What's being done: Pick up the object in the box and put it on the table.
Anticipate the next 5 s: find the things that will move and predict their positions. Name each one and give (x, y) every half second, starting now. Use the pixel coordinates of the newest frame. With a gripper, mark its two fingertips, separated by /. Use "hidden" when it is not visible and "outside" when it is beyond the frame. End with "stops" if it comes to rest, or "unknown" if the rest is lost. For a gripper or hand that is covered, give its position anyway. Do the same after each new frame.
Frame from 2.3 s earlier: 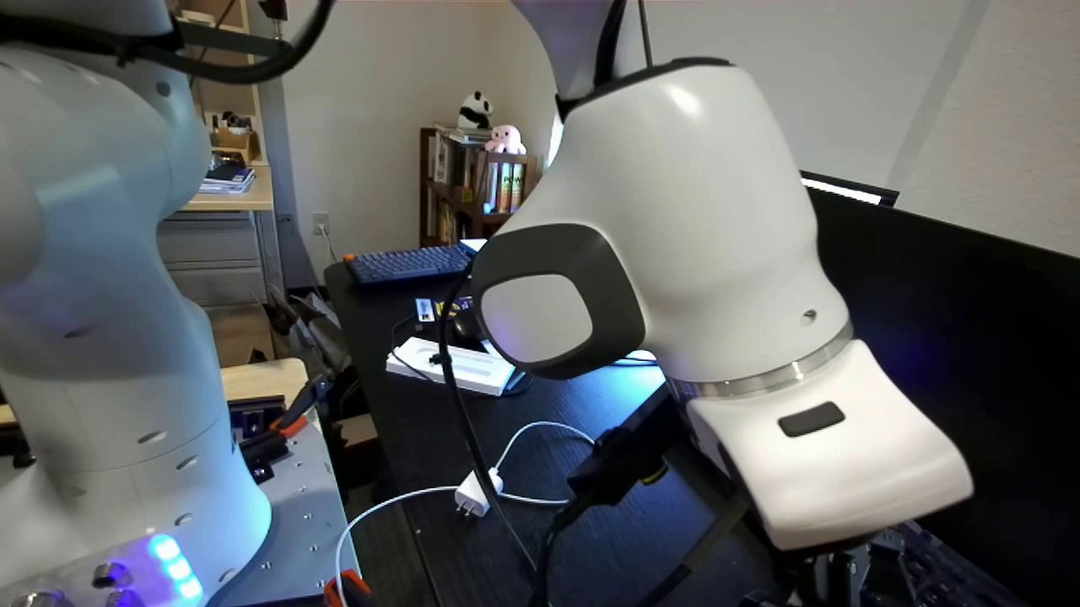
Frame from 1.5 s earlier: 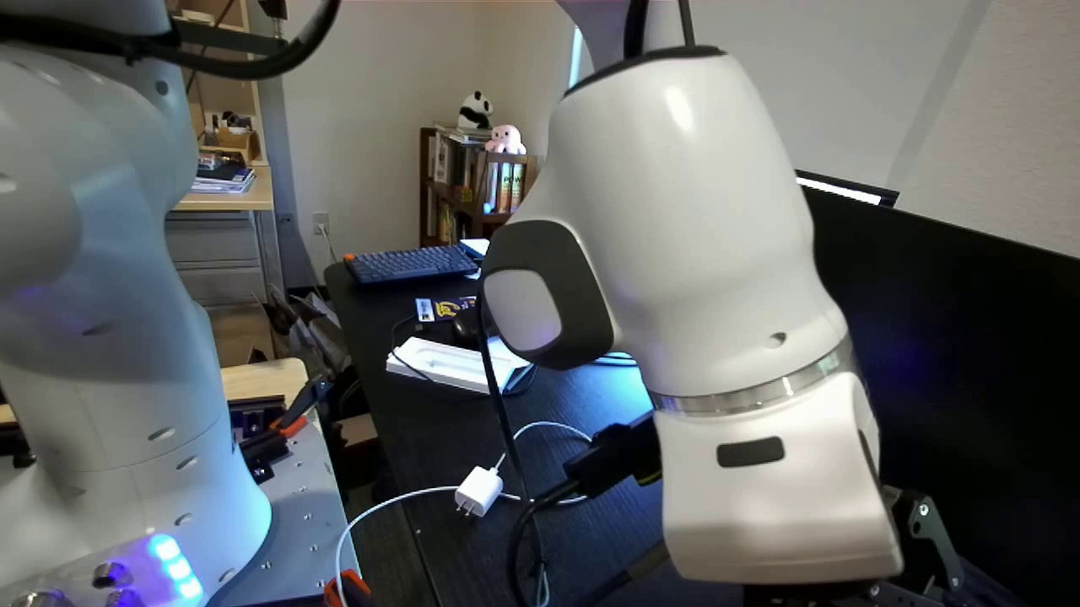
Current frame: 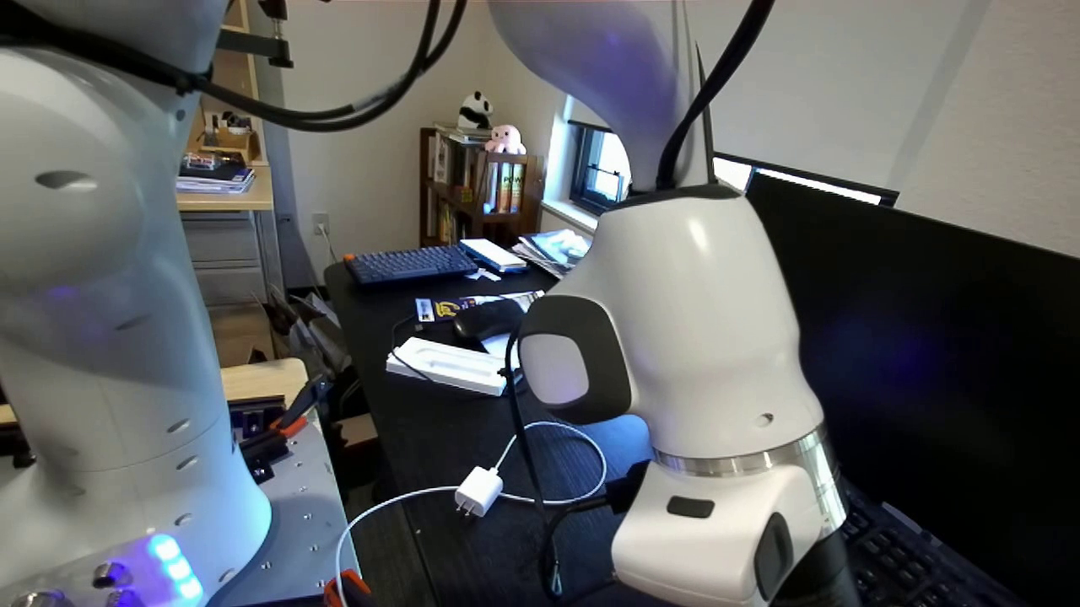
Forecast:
plastic-wrapped brown pastry: hidden hidden hidden hidden (758, 505) (658, 469) (641, 514) (624, 559) (614, 596) stops
black two-finger robot gripper: outside outside outside outside (708, 501)/(785, 469) (627, 477)/(670, 444) (616, 524)/(648, 488) (604, 571)/(625, 532) (614, 568)/(616, 520) (653, 567)/(638, 500) (649, 557)/(638, 493)

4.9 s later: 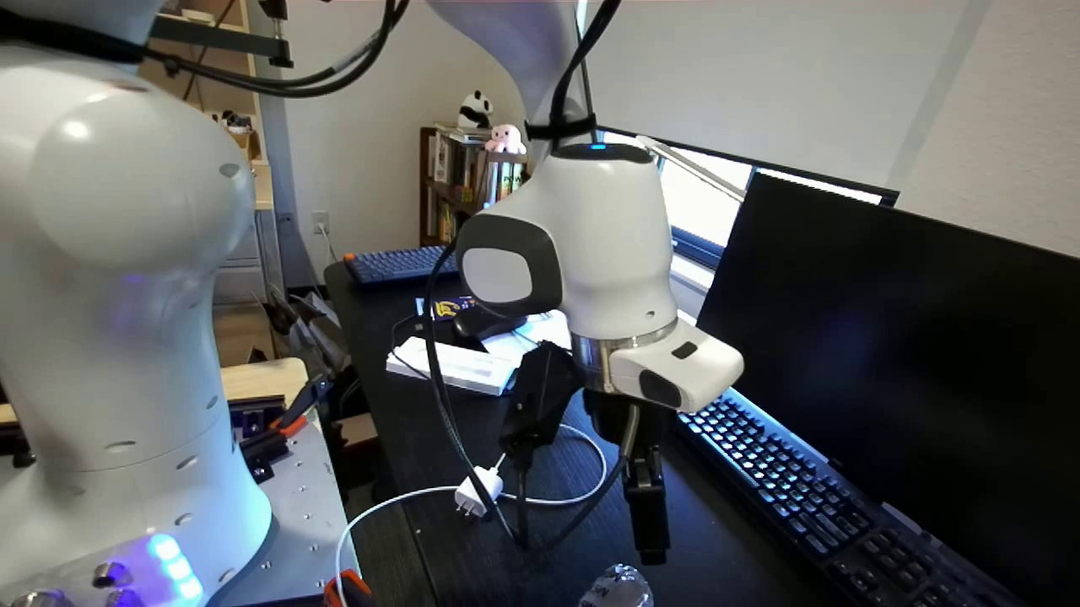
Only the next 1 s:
black two-finger robot gripper: (653, 561)/(640, 496) (624, 528)/(627, 472) (599, 499)/(616, 452)

